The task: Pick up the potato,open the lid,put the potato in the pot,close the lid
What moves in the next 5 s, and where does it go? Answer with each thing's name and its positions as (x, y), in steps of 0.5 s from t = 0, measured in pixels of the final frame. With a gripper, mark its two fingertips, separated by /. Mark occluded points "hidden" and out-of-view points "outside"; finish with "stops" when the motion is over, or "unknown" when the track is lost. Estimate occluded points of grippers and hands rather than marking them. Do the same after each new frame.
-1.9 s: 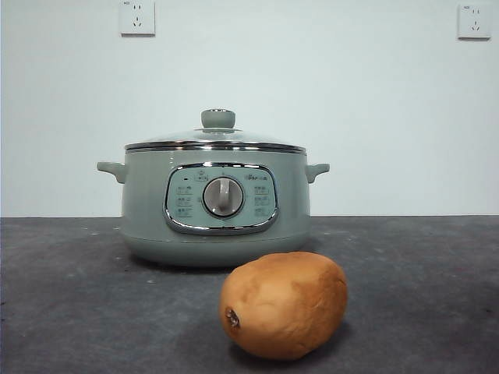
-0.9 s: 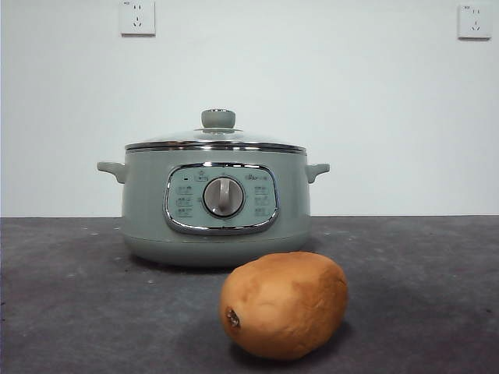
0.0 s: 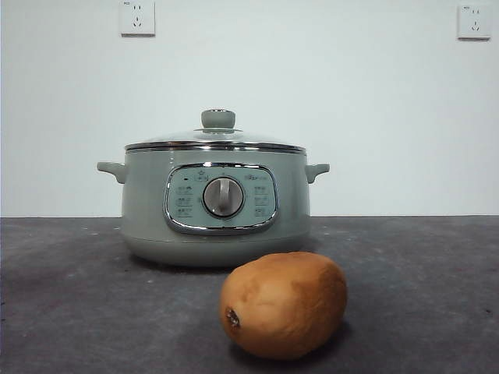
orange-brown potato: (284, 305) (284, 305) (284, 305) (284, 305) (287, 305) (296, 261) (358, 102) (410, 30) (419, 30) (419, 30) (388, 33)
glass lid with green knob: (216, 136) (216, 136) (216, 136) (216, 136) (216, 136) (216, 136) (216, 136) (216, 136) (216, 136) (217, 136) (211, 117)
left gripper: outside outside outside outside outside outside (119, 77)/(124, 73) (155, 87)/(191, 75) (188, 114)/(241, 101) (202, 125)/(241, 120) (199, 99)/(229, 96)
right gripper: outside outside (299, 113)/(422, 193) (263, 201)/(393, 272) (249, 263)/(365, 322) (252, 236)/(349, 279) (308, 87)/(402, 101) (362, 23)/(440, 17) (372, 24)/(444, 16) (371, 24)/(444, 16) (343, 28)/(415, 23)

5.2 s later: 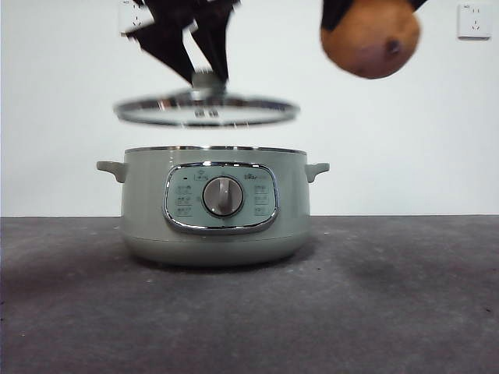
orange-brown potato: (370, 35) (261, 85) hidden hidden hidden hidden hidden hidden hidden hidden hidden
glass lid with green knob: (207, 105) (95, 82) (61, 77) (59, 75) (102, 86) (170, 104) (206, 129) (217, 134) stops
left gripper: (195, 84)/(225, 81) (85, 61)/(116, 61) (50, 55)/(83, 55) (47, 55)/(80, 54) (90, 63)/(123, 63) (158, 78)/(191, 79) (195, 113)/(227, 110) (204, 122)/(235, 120) (205, 124)/(235, 122) (179, 68)/(220, 63) (151, 8)/(204, 0)
right gripper: (326, 31)/(398, 28) (234, 80)/(284, 85) (201, 169)/(243, 175) (188, 145)/(248, 152) outside outside outside outside outside outside outside

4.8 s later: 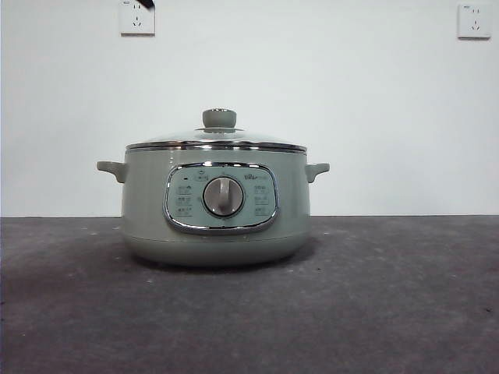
left gripper: (151, 8)/(204, 0) outside (99, 9)/(104, 6) outside outside outside outside outside outside outside outside

